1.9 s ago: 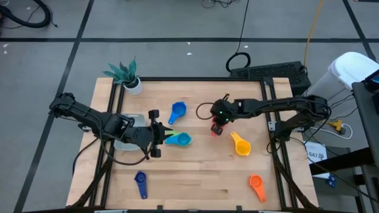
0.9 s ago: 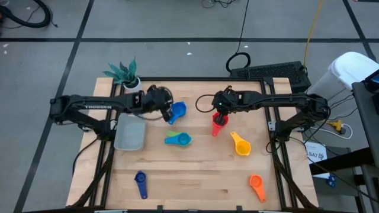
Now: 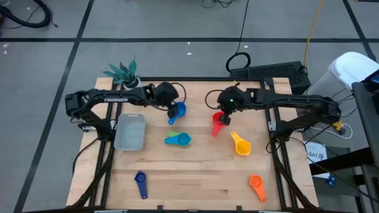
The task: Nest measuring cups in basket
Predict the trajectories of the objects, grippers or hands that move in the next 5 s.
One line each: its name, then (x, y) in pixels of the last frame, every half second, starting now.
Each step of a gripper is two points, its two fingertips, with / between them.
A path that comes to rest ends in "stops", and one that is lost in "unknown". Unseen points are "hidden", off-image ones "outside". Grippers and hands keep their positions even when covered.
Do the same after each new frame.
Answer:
blue measuring cup: (178, 112) (178, 112) (177, 112) (177, 111) (186, 111) (198, 113) (210, 114) (214, 114) (215, 115) (217, 115) (218, 119)
robot's left gripper: (175, 98)/(179, 106) (174, 99)/(177, 105) (175, 102)/(178, 108) (176, 103)/(176, 104) (187, 99)/(187, 100) (203, 98)/(203, 98) (211, 107)/(212, 107) (211, 104)/(211, 105) (210, 107)/(211, 107) (214, 108)/(214, 108) (214, 111)/(214, 111)
robot's right gripper: (218, 107)/(218, 107) (219, 108)/(219, 108) (219, 109)/(219, 109) (219, 110)/(219, 110) (223, 109)/(223, 109) (232, 104)/(232, 104) (228, 106)/(228, 106) (225, 109)/(225, 109) (218, 115)/(218, 115) (217, 117)/(217, 117) (214, 122)/(214, 122)

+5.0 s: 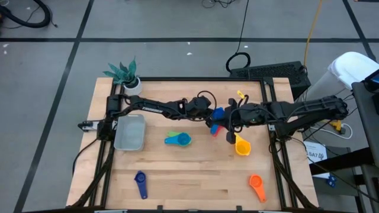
blue measuring cup: (218, 119) (219, 120) (220, 121) (220, 122) (220, 122) (220, 122) (216, 121) (212, 121) stops
robot's right gripper: (214, 122)/(214, 122) (214, 122)/(214, 122) (230, 113)/(230, 113) (219, 114)/(220, 112) (213, 114)/(214, 112) (220, 109)/(221, 108) (223, 108)/(224, 106) (227, 109)/(228, 108) (231, 117)/(232, 115) (227, 127)/(228, 126) (224, 127)/(224, 127)

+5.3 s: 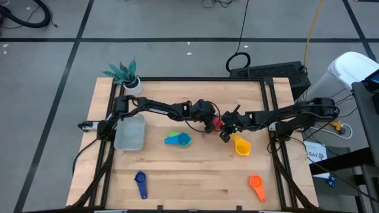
red measuring cup: (214, 125) (213, 125) (211, 125) (210, 124) (210, 123) (211, 124) (212, 125) (212, 125) (213, 125) (210, 127) (207, 129)
robot's left gripper: (215, 116)/(216, 118) (214, 117)/(215, 119) (210, 113)/(211, 116) (210, 113)/(211, 116) (212, 115)/(213, 117) (213, 115)/(213, 117) (213, 115)/(213, 117) (196, 106)/(197, 109) (180, 114)/(182, 117) (167, 116)/(169, 119) (165, 116)/(167, 119)
robot's right gripper: (219, 128)/(219, 128) (215, 129)/(215, 129) (212, 127)/(212, 127) (212, 127)/(212, 127) (212, 130)/(212, 130) (216, 127)/(216, 127) (220, 119)/(220, 119) (221, 115)/(221, 115) (225, 116)/(225, 116) (219, 119)/(219, 119) (213, 122)/(213, 122)

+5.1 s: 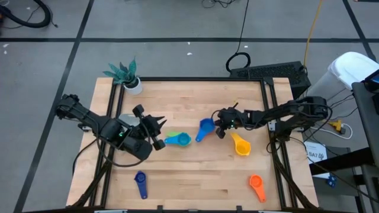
robot's left gripper: (165, 116)/(167, 119) (161, 114)/(162, 116) (172, 122)/(173, 125) (180, 121)/(181, 126) (180, 123)/(182, 135) (181, 130)/(182, 138) (182, 131)/(183, 140) (181, 132)/(181, 139) (180, 134)/(180, 138) stops
robot's right gripper: (213, 123)/(213, 123) (213, 128)/(213, 128) (218, 121)/(218, 120) (221, 122)/(222, 116) stops

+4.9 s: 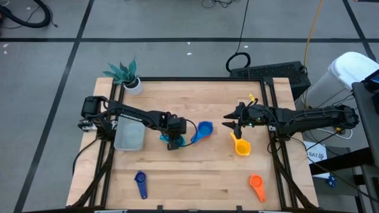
teal measuring cup: (174, 140) (174, 140) (174, 140) (173, 140) (171, 138) (170, 135) (186, 129) (199, 123) (201, 122) (212, 130) (216, 135)
green measuring cup: (175, 139) (175, 139) (174, 140) (174, 139) (172, 137) (171, 135) (187, 129) (200, 123) (201, 122) (213, 130) (218, 134)
robot's left gripper: (179, 136)/(179, 137) (179, 136)/(179, 137) (178, 133)/(178, 141) (177, 133)/(178, 141) (177, 136)/(177, 137) (175, 132)/(175, 133) (192, 120)/(192, 120) (202, 119)/(202, 119) (203, 115)/(203, 115) (218, 124)/(218, 125) (222, 130)/(222, 131)
robot's right gripper: (222, 123)/(224, 117) (222, 123)/(224, 117) (222, 123)/(224, 117) (222, 123)/(224, 117) (222, 123)/(224, 117) (223, 122)/(224, 117) (223, 120)/(225, 115) (223, 126)/(223, 119) (224, 126)/(224, 119) (240, 111)/(241, 104) (244, 127)/(246, 122)

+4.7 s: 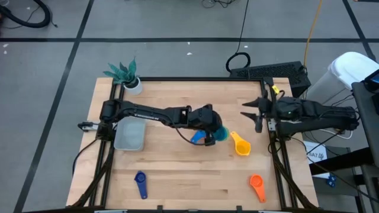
teal measuring cup: (216, 133) (215, 135) (215, 137) (215, 138) (215, 138) (215, 143) (216, 159) stops
green measuring cup: (218, 133) (217, 135) (217, 137) (217, 137) (217, 137) (217, 142) (218, 158) stops
yellow measuring cup: (241, 145) (241, 145) (240, 145) (234, 149) (228, 155) (224, 159) (223, 160) (223, 160) (221, 159) (218, 158) (215, 158)
robot's left gripper: (223, 126)/(223, 127) (223, 130)/(223, 131) (223, 131)/(223, 132) (223, 131)/(223, 132) (223, 131)/(223, 132) (223, 137)/(222, 138) (225, 154)/(225, 155) stops
robot's right gripper: (240, 112)/(242, 105) (247, 135)/(249, 130) (250, 144)/(252, 140) (239, 143)/(241, 138) (227, 149)/(228, 145) (234, 141)/(236, 136) (240, 130)/(242, 125) (242, 159)/(243, 153) (238, 172)/(239, 166) (232, 168)/(233, 162) (225, 161)/(226, 155)

